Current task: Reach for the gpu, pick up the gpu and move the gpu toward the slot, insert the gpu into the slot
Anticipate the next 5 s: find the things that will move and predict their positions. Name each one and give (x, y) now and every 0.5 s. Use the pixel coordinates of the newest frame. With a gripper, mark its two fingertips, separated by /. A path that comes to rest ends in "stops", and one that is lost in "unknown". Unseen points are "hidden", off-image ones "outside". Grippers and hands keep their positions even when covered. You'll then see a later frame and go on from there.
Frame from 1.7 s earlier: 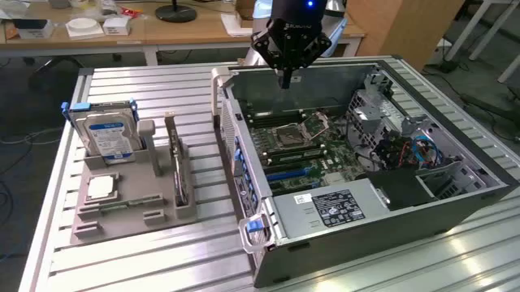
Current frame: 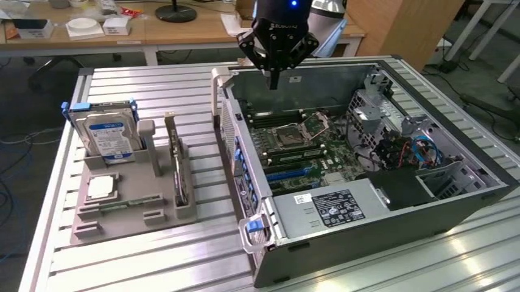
gripper: (272, 87)/(272, 87) (264, 88)/(264, 88) (255, 88)/(255, 89) (243, 90)/(243, 90) (230, 91)/(230, 91) (217, 92)/(217, 92) (203, 94)/(203, 94) (189, 95)/(189, 95) (174, 97)/(174, 97) (160, 98)/(160, 98) (155, 98)/(155, 98)

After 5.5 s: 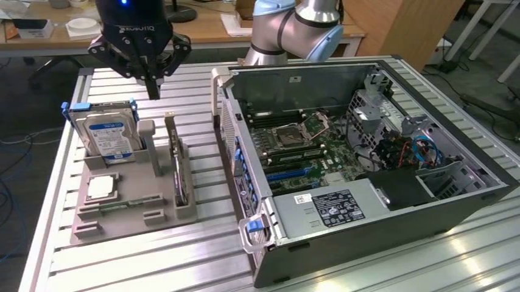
gripper: (155, 98)/(155, 98) (155, 98)/(155, 98) (157, 98)/(154, 99) (163, 98)/(148, 99) (168, 97)/(142, 99) (175, 95)/(134, 97) (174, 95)/(134, 99) (175, 99)/(135, 103) (175, 103)/(136, 107) (176, 107)/(136, 111) (176, 113)/(137, 117)

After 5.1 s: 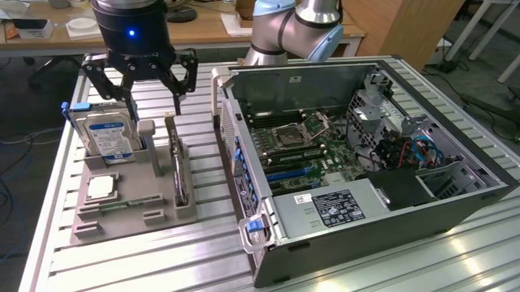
gripper: (177, 113)/(137, 118) (180, 115)/(141, 119) (189, 116)/(151, 120) (191, 116)/(153, 120) (192, 119)/(154, 123) (192, 125)/(155, 129) (193, 130)/(156, 134) (193, 134)/(157, 138) (193, 137)/(157, 142) (193, 141)/(157, 145) (192, 144)/(157, 149)

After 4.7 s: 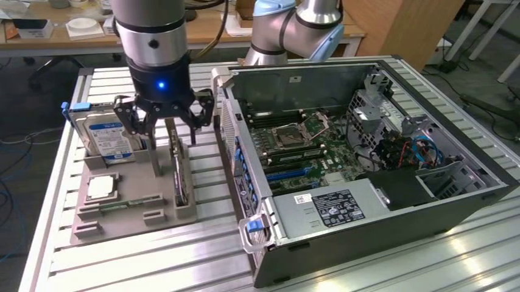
gripper: (192, 142)/(157, 147) (192, 146)/(157, 150) (192, 149)/(158, 153) (192, 152)/(158, 157) (191, 154)/(158, 158) (192, 154)/(158, 158) (192, 157)/(159, 162) (192, 161)/(159, 165) (193, 165)/(160, 169) stops

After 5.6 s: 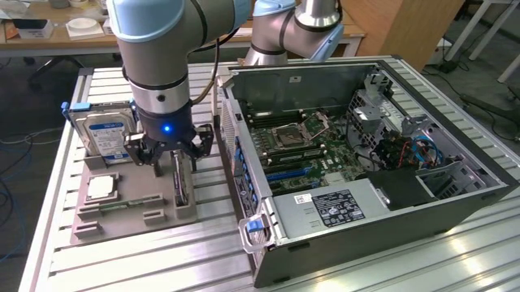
gripper: (194, 168)/(162, 173) (193, 169)/(166, 173) (194, 170)/(170, 173) (192, 170)/(172, 173) (190, 170)/(170, 174) (190, 171)/(171, 174) (187, 171)/(171, 174) stops

